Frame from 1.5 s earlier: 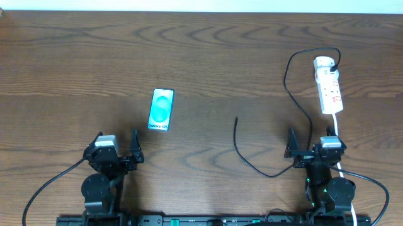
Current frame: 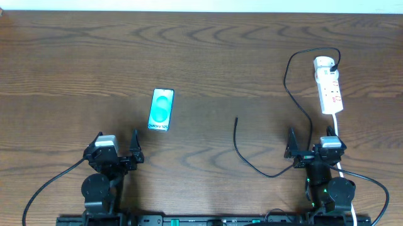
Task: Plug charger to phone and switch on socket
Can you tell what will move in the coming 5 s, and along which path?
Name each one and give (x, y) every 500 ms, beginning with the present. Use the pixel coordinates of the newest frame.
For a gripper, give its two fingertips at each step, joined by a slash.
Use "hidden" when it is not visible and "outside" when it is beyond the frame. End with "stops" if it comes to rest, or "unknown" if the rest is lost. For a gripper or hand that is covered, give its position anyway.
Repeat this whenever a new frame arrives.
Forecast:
robot's left gripper: (104, 133)/(135, 131) (104, 133)/(135, 131) (106, 130)/(137, 129) (102, 94)/(135, 93) (110, 92)/(141, 89) (114, 88)/(146, 85) (137, 96)/(165, 94) (137, 102)/(165, 99) (139, 100)/(168, 99) (140, 102)/(168, 102) (142, 103)/(169, 103)

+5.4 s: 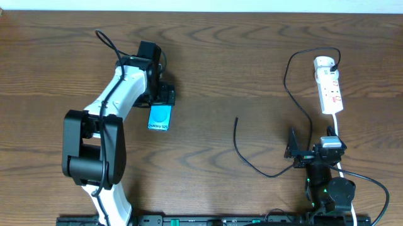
robot's left gripper: (143, 103)/(170, 102) (148, 104)/(175, 105) (149, 103)/(176, 105) (149, 108)/(176, 109) (149, 108)/(176, 109) (149, 108)/(176, 109) (149, 108)/(176, 110) (154, 108)/(171, 109) stops

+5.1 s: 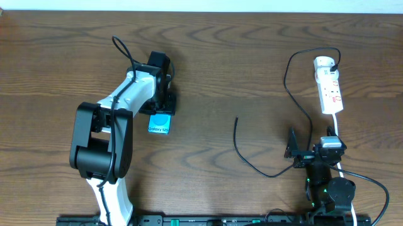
blue-screen Galaxy phone: (161, 112) (166, 100) (173, 80) (169, 73) (164, 67) (164, 67) (160, 70) (150, 102) (142, 109) stops
robot's left gripper: (153, 111)/(171, 112) (155, 97)/(174, 97) (164, 82)/(178, 69) (160, 79)/(159, 56) (165, 79)/(162, 55) (165, 79)/(162, 55) (159, 81)/(160, 59) (142, 112)/(155, 96) (134, 114)/(149, 100) stops
robot's right gripper: (291, 129)/(326, 128) (291, 129)/(326, 128) (291, 129)/(326, 128) (291, 129)/(326, 128) (291, 129)/(326, 128) (291, 129)/(326, 128) (291, 129)/(326, 128) (291, 129)/(326, 128) (292, 127)/(328, 126) (283, 127)/(319, 115) (268, 75)/(292, 71)

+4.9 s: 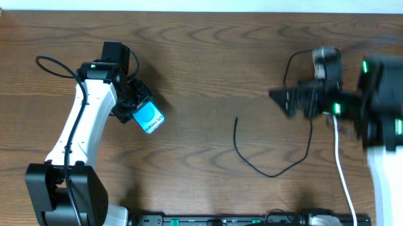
robot's right gripper: (270, 91)/(297, 83) (245, 68)/(265, 77) (229, 92)/(256, 101) (226, 103)/(252, 112) (221, 113)/(247, 119) (223, 122)/(249, 128) (221, 126)/(245, 131) (222, 124)/(245, 129) (225, 123)/(243, 126) (230, 123)/(239, 124) (233, 123)/(237, 124)

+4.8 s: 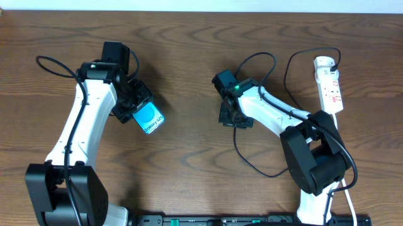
blue-screen Galaxy phone: (142, 110) (142, 110) (142, 110) (142, 110) (143, 110) (149, 106) (162, 94) (163, 93) (149, 102) (144, 102) (144, 101)
black charger cable: (301, 109) (301, 109) (301, 109) (298, 108) (293, 107) (286, 106) (283, 106) (281, 106) (279, 107) (275, 109) (270, 112)
robot's left gripper: (133, 115)/(150, 101) (133, 115)/(150, 102) (133, 115)/(150, 102) (133, 115)/(150, 102) (133, 115)/(150, 102) (143, 108)/(159, 96) (167, 91)/(179, 79) (159, 101)/(171, 87) (142, 108)/(156, 93) (137, 107)/(150, 91) (137, 107)/(150, 91)
robot's right gripper: (231, 123)/(238, 124) (234, 123)/(235, 123) (235, 123)/(235, 123) (232, 118)/(232, 118) (217, 104)/(217, 104) (205, 105)/(205, 105) (203, 102)/(203, 102) (201, 106)/(201, 106) (194, 103)/(194, 103) (181, 113)/(181, 113) (173, 124)/(173, 124)

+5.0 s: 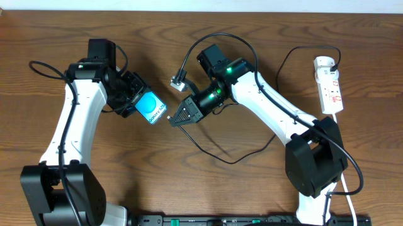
blue-screen Galaxy phone: (144, 101) (146, 100) (149, 99) (151, 97) stops
robot's left gripper: (137, 107)/(150, 91) (142, 106)/(155, 90) (145, 104)/(157, 88) stops

